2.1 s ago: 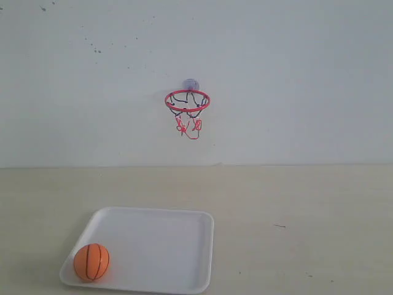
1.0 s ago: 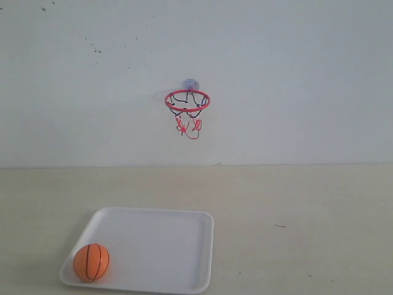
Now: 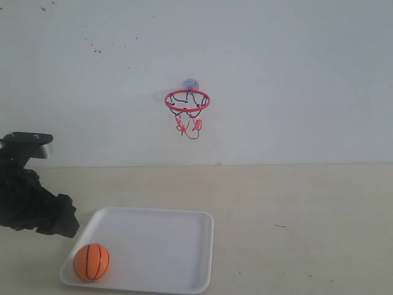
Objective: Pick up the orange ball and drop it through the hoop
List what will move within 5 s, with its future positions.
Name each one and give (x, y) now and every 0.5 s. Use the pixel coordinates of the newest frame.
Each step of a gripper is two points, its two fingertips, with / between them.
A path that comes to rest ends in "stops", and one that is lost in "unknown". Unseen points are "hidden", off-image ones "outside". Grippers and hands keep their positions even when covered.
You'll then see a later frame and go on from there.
small orange basketball: (91, 262) (91, 262) (95, 263) (99, 261) (102, 224) (112, 141) (130, 72) (168, 63) (174, 68) (187, 84) (230, 148)
black robot gripper: (76, 232)/(72, 211) (93, 252)/(93, 230) (106, 269)/(109, 246) (111, 275)/(112, 251) (117, 238)/(112, 216) (131, 159)/(117, 140) (149, 90)/(129, 76) (181, 72)/(161, 63) (186, 75)/(165, 66) (190, 76)/(168, 66) (171, 79)/(152, 70)

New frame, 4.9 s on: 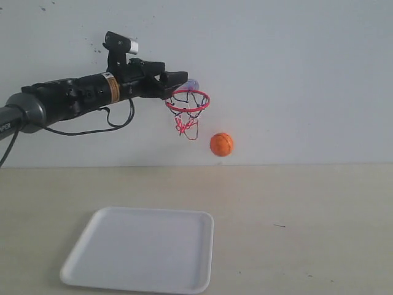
small orange basketball: (222, 144) (262, 164) (294, 173) (326, 182) (345, 197) (335, 208) (311, 208) (284, 206) (271, 192) (268, 184) (269, 183)
black robot gripper: (187, 77)/(165, 67) (104, 88)/(103, 84) (73, 120)/(72, 111) (42, 152)/(41, 138) outside outside outside outside outside outside outside

